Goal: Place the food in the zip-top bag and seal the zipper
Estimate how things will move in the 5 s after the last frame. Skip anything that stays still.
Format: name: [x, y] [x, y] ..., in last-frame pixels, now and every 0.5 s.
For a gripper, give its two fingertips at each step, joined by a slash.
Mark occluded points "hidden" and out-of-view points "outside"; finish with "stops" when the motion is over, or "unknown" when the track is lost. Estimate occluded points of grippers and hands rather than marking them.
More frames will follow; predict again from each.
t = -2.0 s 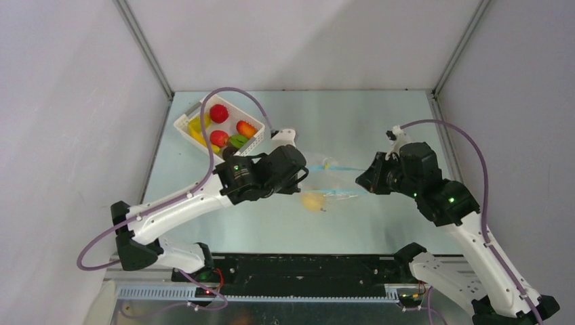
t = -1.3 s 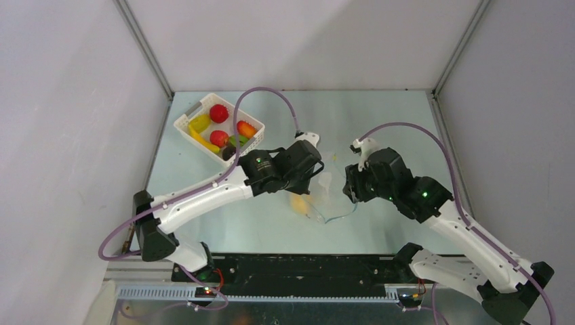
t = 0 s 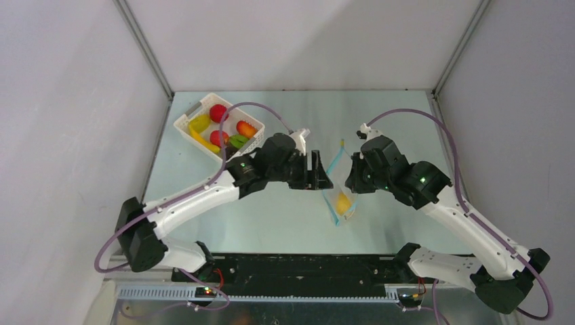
clear zip-top bag: [341, 187] [334, 184] [326, 184] [327, 187] [336, 188] [335, 189] [332, 190] [330, 191] [330, 192] [333, 191] [337, 190]
yellow pear: [342, 204] [336, 199] [323, 197] [323, 206] [343, 215] stops
robot's left gripper: [316, 185]/[332, 186] [331, 181]/[331, 181] [288, 166]/[288, 166] [287, 165]/[287, 165] [290, 166]/[317, 173] [234, 151]/[260, 145] [209, 139]/[231, 129] [210, 136]/[231, 127] [213, 140]/[233, 132] [223, 140]/[233, 135] [220, 132]/[230, 129]

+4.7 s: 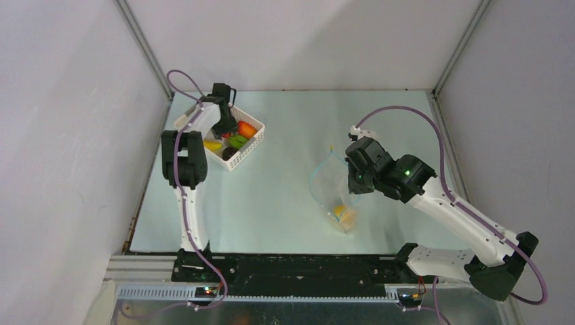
red apple: [226, 132] [227, 128] [227, 126] [228, 126] [228, 126] [226, 127] [233, 128] [286, 145] [332, 174] [332, 195] [333, 200]
robot's left gripper: [222, 138]/[232, 134] [221, 121]/[222, 120] [209, 121]/[228, 111] [216, 129]/[234, 116] [219, 133]/[232, 119] [222, 131]/[232, 120] [214, 125]/[225, 113] [281, 138]/[296, 134] [328, 165]/[344, 166] [321, 176]/[345, 180] [314, 172]/[339, 176]

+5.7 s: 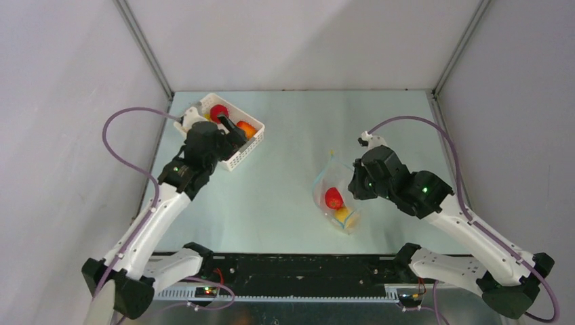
orange-red mango: [246, 129] [246, 129] [246, 129] [246, 130] [246, 130] [246, 131] [243, 130] [240, 127] [249, 129] [297, 151] [335, 171]
robot's left gripper: [221, 146]/[242, 131] [217, 132]/[231, 114] [230, 134]/[242, 116] [233, 140]/[243, 124] [234, 140]/[244, 125] [240, 137]/[246, 126] [238, 137]/[244, 127] [218, 122]/[225, 112] [238, 126]/[247, 117] [293, 141]/[306, 140] [329, 157]/[343, 162]

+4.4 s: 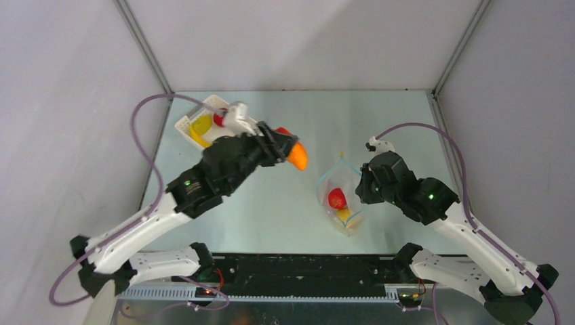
orange-red mango: [292, 149] [331, 169] [338, 202] [339, 212] [339, 212] [339, 212] [340, 212] [339, 212] stops
robot's left gripper: [284, 139]/[297, 137] [326, 156]/[340, 160] [338, 171]/[362, 182] [337, 175]/[362, 188] [298, 156]/[326, 164] [222, 142]/[247, 131] [211, 130]/[233, 117] [221, 126]/[242, 125] [229, 136]/[248, 135] [233, 142]/[249, 140] [238, 145]/[252, 143]

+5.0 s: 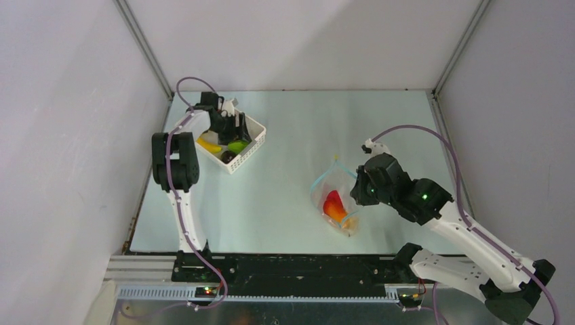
robot's left gripper: [238, 145]/[252, 142] [240, 146]/[252, 143] [231, 151]/[246, 148] [219, 147]/[235, 142] [223, 157]/[240, 153] [233, 156]/[248, 154] [238, 153]/[250, 152] [239, 154]/[246, 153] [237, 151]/[242, 151] [231, 144]/[249, 142] [235, 141]/[249, 138]

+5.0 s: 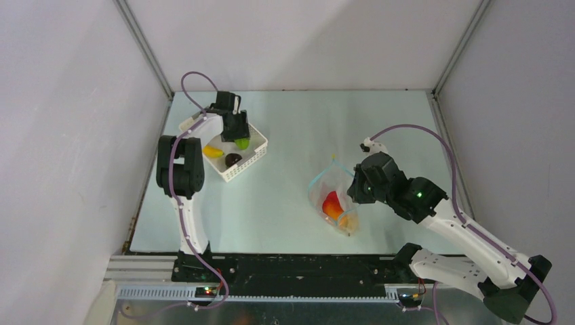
green starfruit: [242, 138] [242, 138] [239, 135] [252, 137] [282, 144] [319, 164] [339, 182] [336, 194] [330, 205] [325, 210] [325, 210]
robot's left gripper: [235, 141]/[249, 138] [236, 140]/[249, 137] [235, 140]/[248, 137] [220, 125]/[234, 121] [247, 127]/[263, 126] [322, 169]/[335, 177] [332, 183]/[347, 187] [332, 192]/[352, 196] [331, 193]/[358, 202] [275, 148]/[302, 146] [208, 137]/[229, 121]

